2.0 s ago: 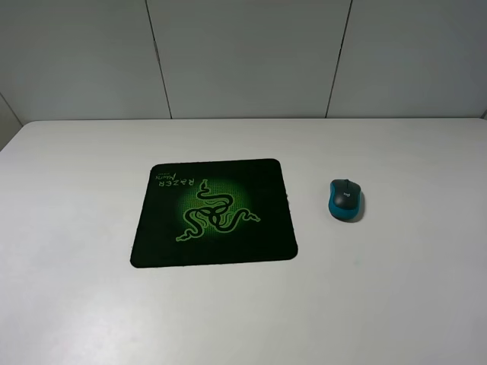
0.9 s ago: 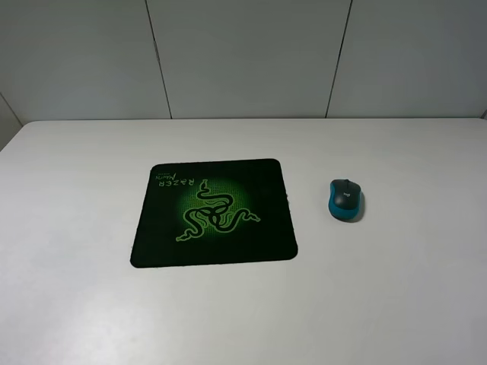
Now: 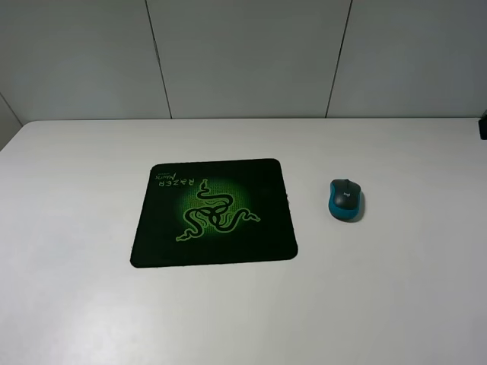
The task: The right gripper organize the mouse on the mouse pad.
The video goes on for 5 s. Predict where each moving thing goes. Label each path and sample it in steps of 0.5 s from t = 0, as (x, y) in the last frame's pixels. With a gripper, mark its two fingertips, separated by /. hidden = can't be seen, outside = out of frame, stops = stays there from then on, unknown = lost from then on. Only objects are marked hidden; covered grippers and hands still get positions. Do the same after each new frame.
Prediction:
right gripper: (482, 139)/(485, 137) (417, 141)/(485, 137) (374, 151)/(438, 150) (352, 166)/(412, 168) (335, 177)/(391, 181) (325, 185)/(379, 190) (319, 191)/(373, 197) (316, 198)/(369, 203) (318, 203)/(369, 207) (321, 204)/(367, 207) (328, 205)/(361, 207)

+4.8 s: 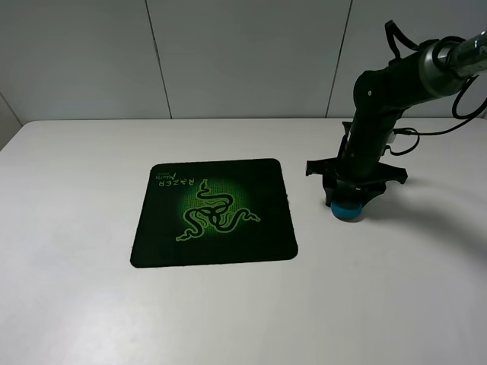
blue and gray computer mouse: (346, 200) (346, 200) (354, 192) (358, 184) (314, 162) (264, 157) (238, 176) (230, 191) (224, 199) (222, 202) (221, 203)
right gripper: (328, 205)/(361, 207) (328, 205)/(361, 207) (335, 199)/(371, 200) (336, 190)/(375, 192) (293, 172)/(331, 169) (245, 168)/(282, 161) (220, 186)/(256, 178) (212, 200)/(247, 192) (209, 209)/(241, 200) (201, 212)/(246, 200) (197, 213)/(249, 198)

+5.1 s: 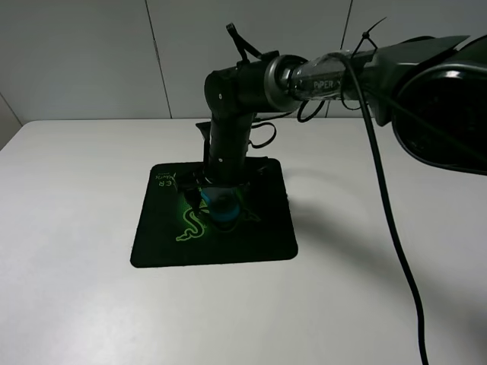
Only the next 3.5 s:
right gripper: (196, 213)/(249, 198) (199, 181)/(252, 161) (225, 164)/(279, 137) (321, 190)/(377, 146) (414, 221)/(468, 162) outside outside outside

